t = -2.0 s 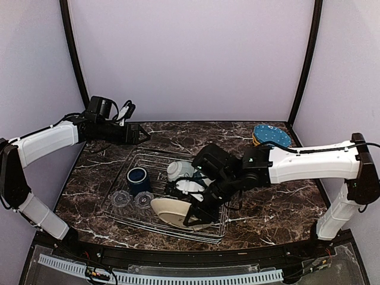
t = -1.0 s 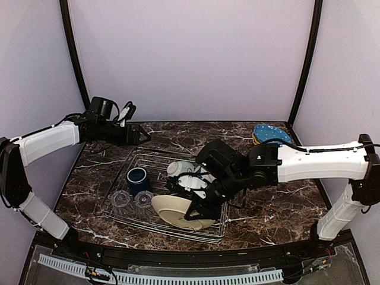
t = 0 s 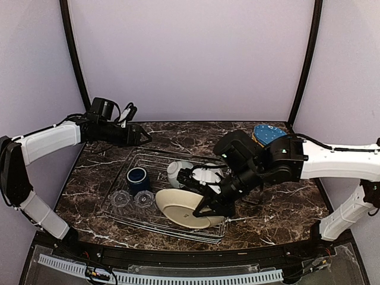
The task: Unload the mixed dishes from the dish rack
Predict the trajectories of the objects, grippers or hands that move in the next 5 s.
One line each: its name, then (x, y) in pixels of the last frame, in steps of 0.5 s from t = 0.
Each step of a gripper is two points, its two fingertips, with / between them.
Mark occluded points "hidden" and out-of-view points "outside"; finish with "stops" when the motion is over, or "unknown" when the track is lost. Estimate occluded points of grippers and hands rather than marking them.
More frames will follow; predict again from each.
cream plate: (189, 208) (188, 194) (224, 132) (260, 119) (277, 127) (275, 128) (274, 130) (274, 133) stops
robot's left gripper: (138, 141)/(151, 140) (138, 141)/(152, 139) (138, 140)/(152, 139) (138, 139)/(151, 137) (139, 139)/(152, 137) (139, 139)/(152, 137) (139, 139)/(152, 137) (139, 139)/(152, 137) (139, 140)/(152, 137) (140, 140)/(152, 137) (152, 145)/(167, 149)
robot's right gripper: (194, 215)/(195, 211) (196, 202)/(196, 198) (220, 148)/(222, 145) (253, 119)/(257, 117) (271, 125)/(274, 124) (268, 126)/(271, 125) (267, 129)/(270, 127) (261, 136)/(272, 130) (255, 128)/(272, 121) (220, 142)/(238, 138) (211, 140)/(227, 139)

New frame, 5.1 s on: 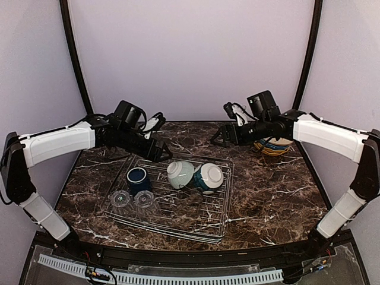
pale green bowl: (180, 174) (181, 174) (181, 174) (182, 173) (183, 173) (182, 167) (180, 157) (181, 155) (184, 155) (204, 150) (252, 143)
robot's left gripper: (158, 151)/(172, 157) (166, 164)/(179, 167) (170, 170)/(180, 171) (171, 170)/(180, 171) (171, 169)/(179, 170) (170, 162)/(178, 163) (166, 153)/(173, 155) (167, 151)/(174, 153) (168, 148)/(174, 150) (161, 138)/(173, 143) (161, 138)/(173, 143)
robot's right gripper: (211, 142)/(227, 141) (208, 144)/(224, 143) (208, 145)/(224, 144) (207, 146)/(223, 145) (203, 146)/(217, 147) (197, 144)/(210, 148) (183, 146)/(191, 154) (178, 147)/(179, 152) (179, 152)/(179, 154) (192, 144)/(193, 145) (244, 142)/(246, 142)

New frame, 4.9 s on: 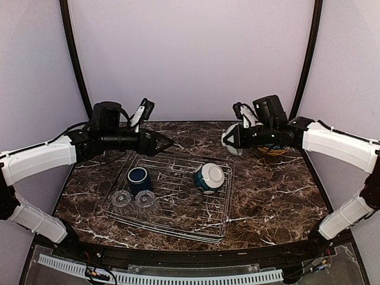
pale green bowl: (233, 140) (284, 158) (298, 167) stops
robot's left gripper: (161, 138)/(173, 143) (163, 141)/(175, 146) (164, 142)/(175, 146) (165, 145)/(176, 149) (167, 147)/(178, 151) (182, 170)/(190, 168) (185, 174)/(198, 170) (186, 175)/(205, 170) (189, 174)/(207, 171) (192, 171)/(215, 167) (191, 177)/(216, 171)
robot's right gripper: (225, 140)/(226, 140) (278, 160)/(280, 160) (288, 172)/(290, 172) (290, 171)/(292, 171) (285, 162)/(297, 161) (270, 146)/(291, 150) (268, 140)/(288, 145) (269, 143)/(288, 148) (270, 147)/(289, 151) stops

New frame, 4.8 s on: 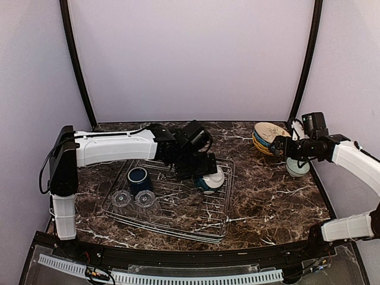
teal and white bowl: (209, 178) (209, 178) (211, 178) (211, 176) (207, 174) (207, 167) (205, 150) (207, 133) (209, 129) (212, 137) (238, 140)
robot's left gripper: (191, 176)/(216, 171) (193, 177)/(217, 171) (196, 175)/(216, 170) (197, 175)/(215, 171) (191, 175)/(209, 171) (190, 169)/(205, 163) (188, 153)/(198, 144) (192, 138)/(195, 127) (195, 137)/(194, 124) (192, 136)/(190, 126) (171, 118)/(183, 114)
robot's right gripper: (269, 148)/(288, 152) (269, 149)/(288, 153) (269, 150)/(288, 154) (268, 150)/(287, 155) (263, 149)/(281, 154) (241, 149)/(256, 155) (220, 141)/(228, 150) (211, 127)/(209, 138) (211, 122)/(206, 127) (206, 128)/(205, 129) (227, 126)/(228, 127)

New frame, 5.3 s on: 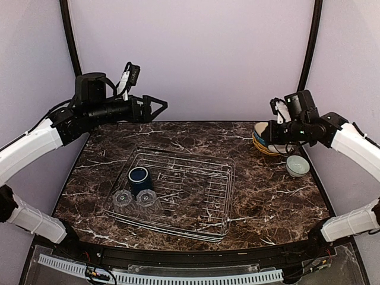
teal and white bowl: (274, 139) (299, 152) (302, 157) (301, 159) stops
robot's left gripper: (149, 103)/(167, 105) (130, 111)/(151, 118) (130, 111)/(151, 118) (131, 112)/(152, 119) (132, 113)/(153, 120) (134, 114)/(154, 121) (139, 119)/(159, 127) (147, 139)/(167, 145) (126, 164)/(150, 165) (125, 179)/(150, 183) (127, 179)/(151, 183)
robot's right gripper: (263, 135)/(264, 135) (292, 157)/(293, 157) (293, 157)/(294, 157) (289, 161)/(291, 161) (288, 161)/(292, 161) (285, 158)/(294, 158) (277, 151)/(292, 150) (260, 151)/(277, 149) (258, 154)/(275, 152) stops

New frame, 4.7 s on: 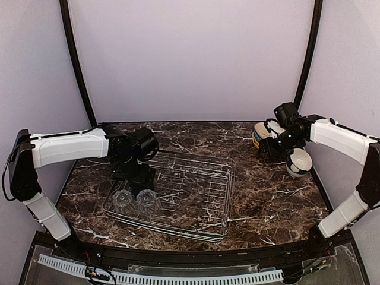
dark blue mug: (141, 182) (142, 182) (144, 181) (164, 163) (175, 144) (180, 139) (181, 136) (182, 135) (210, 140) (245, 144) (263, 143)
robot's left gripper: (125, 179)/(150, 184) (129, 178)/(152, 182) (131, 175)/(153, 180) (148, 160)/(168, 162) (167, 138)/(180, 132) (172, 145)/(179, 136) (173, 142)/(178, 132) (174, 139)/(177, 128) (169, 138)/(176, 130) stops
robot's right gripper: (259, 155)/(276, 152) (259, 158)/(276, 155) (258, 158)/(275, 155) (253, 154)/(270, 153) (225, 139)/(238, 142) (188, 141)/(197, 143) (179, 139)/(182, 139) (180, 135)/(180, 135) (199, 142)/(200, 142) (239, 143)/(241, 142) (257, 149)/(259, 149)

